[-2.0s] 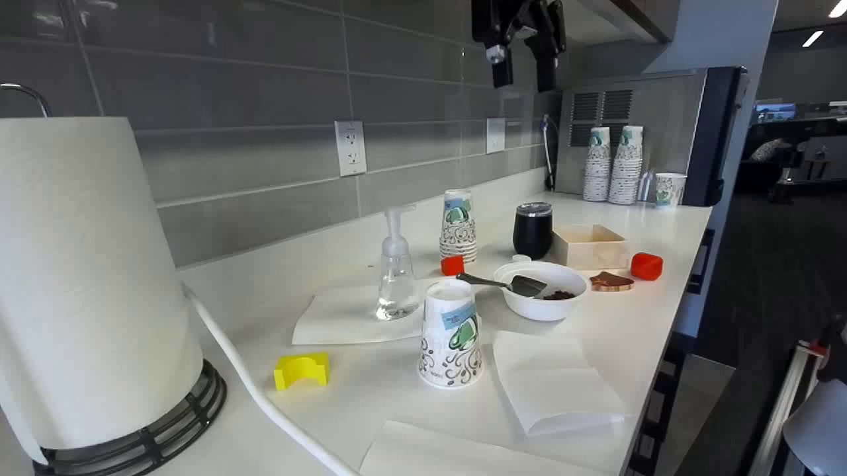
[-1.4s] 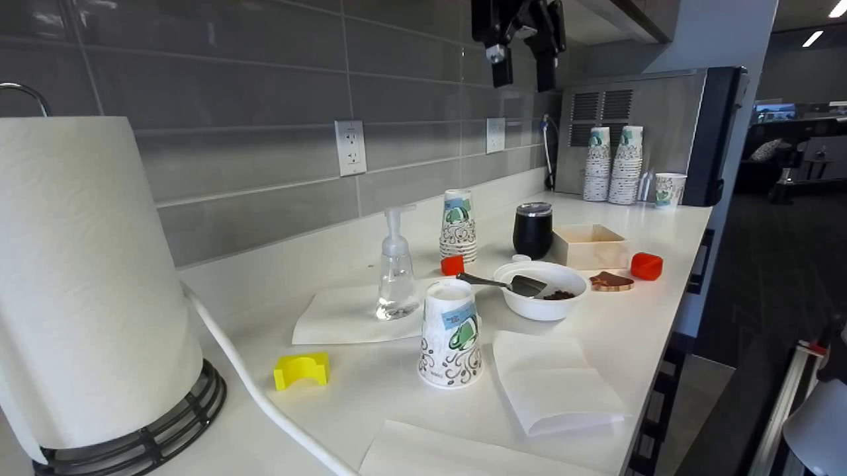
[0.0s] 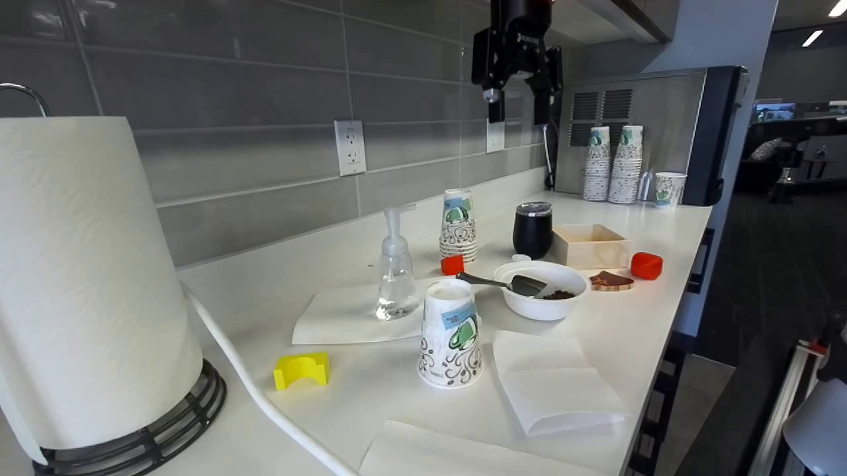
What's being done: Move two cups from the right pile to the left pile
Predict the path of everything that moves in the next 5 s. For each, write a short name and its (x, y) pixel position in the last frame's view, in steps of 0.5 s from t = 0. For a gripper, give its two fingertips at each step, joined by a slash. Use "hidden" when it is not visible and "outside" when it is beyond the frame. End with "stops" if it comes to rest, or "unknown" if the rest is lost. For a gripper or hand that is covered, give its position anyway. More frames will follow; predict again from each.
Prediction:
gripper: (541, 126)/(501, 125) (549, 159)/(508, 159) (510, 172)/(469, 167) (486, 178)/(447, 172) (483, 179)/(445, 175) (487, 190)/(449, 187) (491, 193)/(456, 190) (478, 195)/(463, 194) (472, 194)/(470, 193) (474, 191)/(472, 191) (480, 177)/(478, 177)

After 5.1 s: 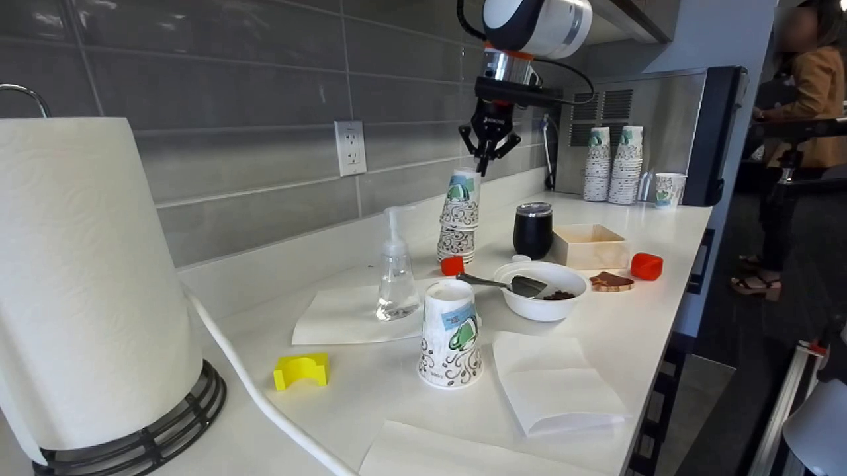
two nested patterned paper cups: (462, 201) (473, 191) (486, 182) (496, 164) (508, 163) (502, 187) (492, 202) (500, 209) (506, 209) (487, 215) (460, 237)
gripper: (482, 175)/(480, 175) (494, 166)/(493, 165) (510, 157)/(508, 156) (522, 139)/(520, 138) (535, 136)/(533, 135) (526, 151)/(524, 151) (510, 157)/(509, 158) (518, 155)/(516, 156) (518, 151)/(517, 152) (502, 149)/(502, 150) (466, 183)/(464, 184)

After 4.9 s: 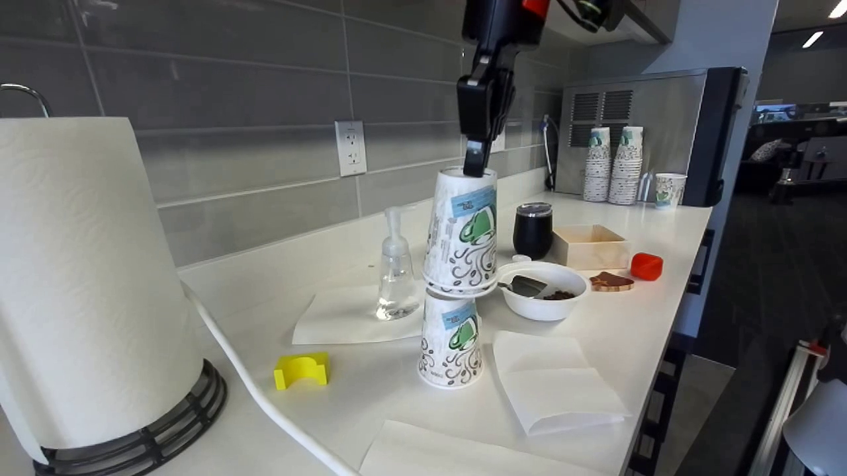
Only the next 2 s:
two nested patterned paper cups: (463, 234) (452, 245) (440, 256) (437, 266) (441, 311)
gripper: (476, 173)/(475, 173) (456, 198)/(455, 199) (448, 198)/(447, 199) (447, 210)/(446, 211) (451, 208)/(437, 220)

